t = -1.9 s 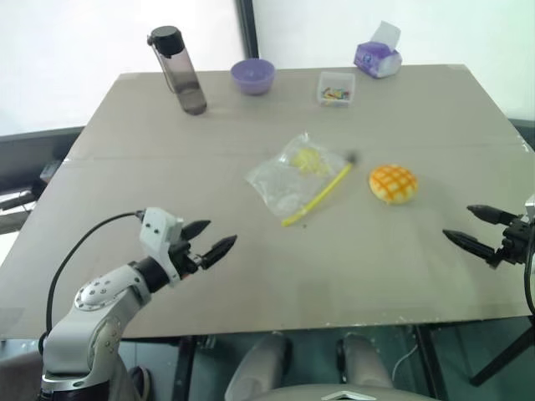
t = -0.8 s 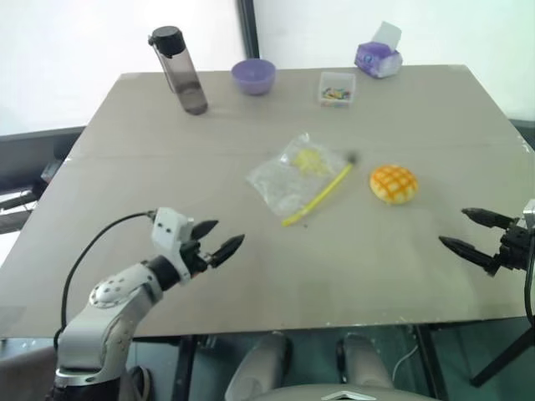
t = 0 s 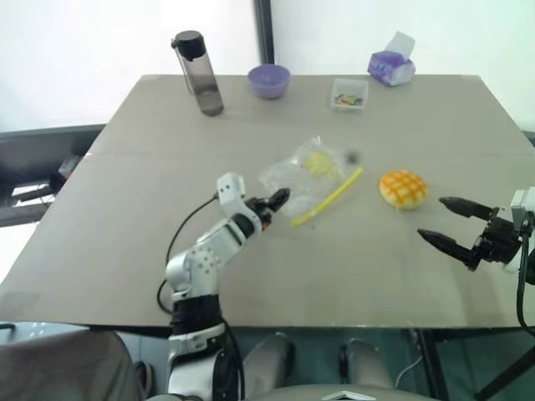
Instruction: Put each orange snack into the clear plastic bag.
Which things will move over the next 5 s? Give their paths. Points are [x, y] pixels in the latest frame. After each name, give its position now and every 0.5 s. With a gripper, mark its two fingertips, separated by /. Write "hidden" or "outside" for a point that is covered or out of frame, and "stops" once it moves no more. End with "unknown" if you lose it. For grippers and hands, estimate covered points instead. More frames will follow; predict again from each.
clear plastic bag with yellow zipper: [310, 180] [316, 180] [318, 179] [319, 178] [319, 172] [314, 151] [314, 150] [312, 153] [322, 152] [326, 149] [318, 146]
round orange bun: [403, 190] [407, 191] [405, 190] [398, 187] [394, 184] [389, 182] [389, 182] [389, 182] [387, 183] [385, 182] [380, 180]
left gripper: [274, 198]/[289, 190] [285, 193]/[292, 200] [293, 191]/[297, 201] [302, 191]/[305, 195] [306, 181]/[308, 182] [300, 149]/[303, 150] [295, 150]/[297, 152] [293, 154]/[294, 155] [300, 136]/[309, 140] [301, 138]/[316, 149] [302, 152]/[311, 166]
right gripper: [439, 200]/[417, 230] [431, 197]/[409, 228] [407, 190]/[388, 222] [374, 175]/[360, 210] [351, 165]/[340, 201] [347, 165]/[333, 197] [362, 140]/[344, 171] [350, 152]/[349, 155] [361, 141]/[359, 144] [363, 130]/[361, 134] [353, 127]/[351, 130]

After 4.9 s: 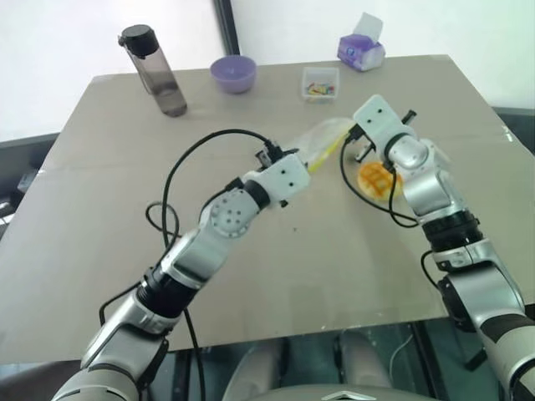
clear plastic bag with yellow zipper: [318, 146] [318, 145] [318, 146] [317, 147] [316, 148] [311, 150] [308, 147] [310, 145] [311, 145] [311, 143] [311, 138]
left gripper: [298, 150]/[308, 164] [317, 160]/[324, 174] [315, 157]/[322, 171] [313, 154]/[320, 168] [313, 152]/[318, 167] [306, 151]/[312, 164] [299, 150]/[306, 164] [302, 147]/[308, 161] [306, 149]/[310, 155] [302, 149]/[305, 152] [292, 150]/[295, 153]
right gripper: [354, 127]/[352, 130] [350, 125]/[349, 129] [345, 126]/[344, 130] [341, 128]/[339, 131] [336, 129]/[335, 132] [333, 131]/[332, 134] [343, 127]/[340, 129] [348, 127]/[345, 128] [349, 127]/[346, 129] [357, 124]/[339, 132] [366, 124]/[338, 137]

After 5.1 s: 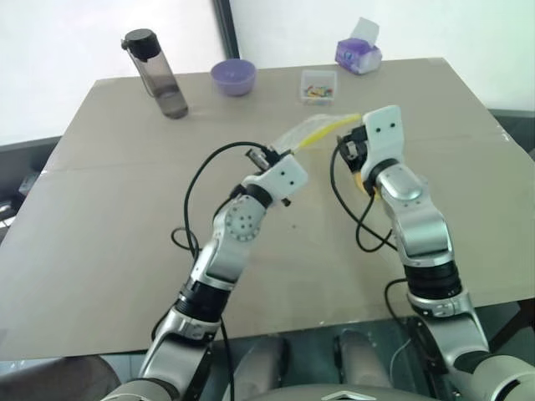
clear plastic bag with yellow zipper: [311, 136] [313, 138] [319, 141] [328, 147] [322, 152] [316, 154] [307, 148] [309, 146] [311, 145] [317, 146] [327, 152]
round orange bun: [380, 180] hidden [380, 180] [380, 180] [380, 180] [380, 180] [380, 180] [384, 178] [377, 175] [359, 163] [345, 156]
left gripper: [290, 150]/[293, 153] [294, 153]/[297, 155] [304, 159]/[305, 161] [315, 168]/[316, 171] [313, 167]/[315, 171] [308, 165]/[309, 169] [299, 161]/[301, 165] [299, 158]/[301, 162] [300, 158]/[302, 161] [306, 161]/[307, 165] [322, 170]/[324, 174]
right gripper: [368, 124]/[339, 139] [353, 123]/[334, 138] [348, 132]/[328, 146] [349, 142]/[329, 159] [348, 148]/[330, 168] [352, 152]/[339, 179] [390, 158]/[364, 179] [399, 167]/[375, 179] [384, 168]/[374, 176] [366, 158]/[360, 167] [353, 152]/[348, 160]

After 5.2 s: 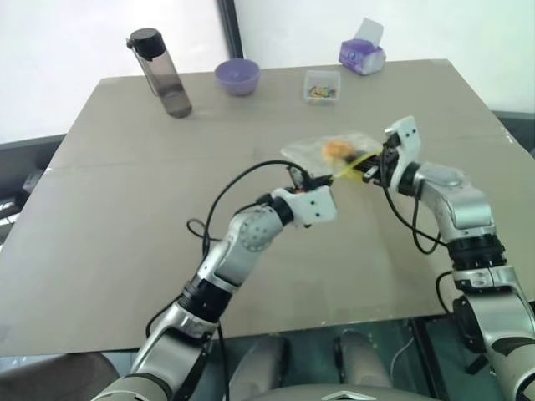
clear plastic bag with yellow zipper: [332, 155] [337, 159] [341, 161] [342, 161] [345, 159] [360, 150] [360, 157] [359, 160] stops
round orange bun: [341, 155] [340, 157] [341, 162] [343, 164] [345, 162] [352, 156] [347, 169] stops
left gripper: [331, 175]/[333, 180] [332, 173]/[334, 176] [319, 159]/[321, 162] [320, 161]/[323, 164] [322, 157]/[324, 161] [323, 133]/[326, 136] [322, 126]/[324, 130] [323, 130]/[324, 135] stops
right gripper: [349, 151]/[344, 159] [363, 155]/[352, 169] [382, 162]/[368, 182] [391, 156]/[380, 175] [390, 152]/[388, 157] [411, 121]/[408, 133] [415, 111]/[402, 149] [365, 124]/[359, 141] [332, 129]/[332, 139] [330, 122]/[328, 144] [333, 131]/[333, 138]

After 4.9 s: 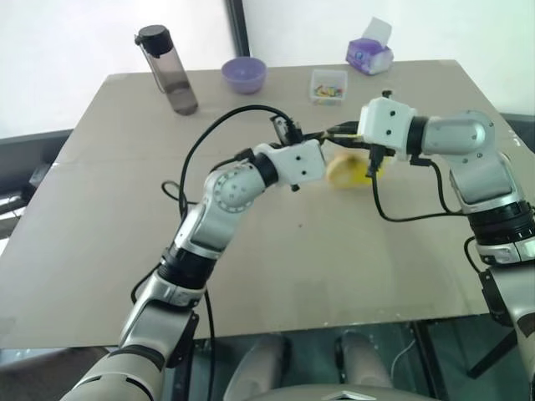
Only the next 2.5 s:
clear plastic bag with yellow zipper: [358, 161] [357, 162] [356, 163] [355, 166] [347, 174] [339, 183]
left gripper: [324, 132]/[324, 136] [321, 135]/[322, 139] [319, 138]/[320, 142] [316, 148]/[319, 156] [310, 171]/[317, 187] [304, 195]/[316, 218]
right gripper: [327, 130]/[327, 138] [357, 132]/[357, 139] [388, 134]/[388, 141] [408, 142]/[407, 152] [407, 170]/[404, 189] [405, 197]/[400, 226]

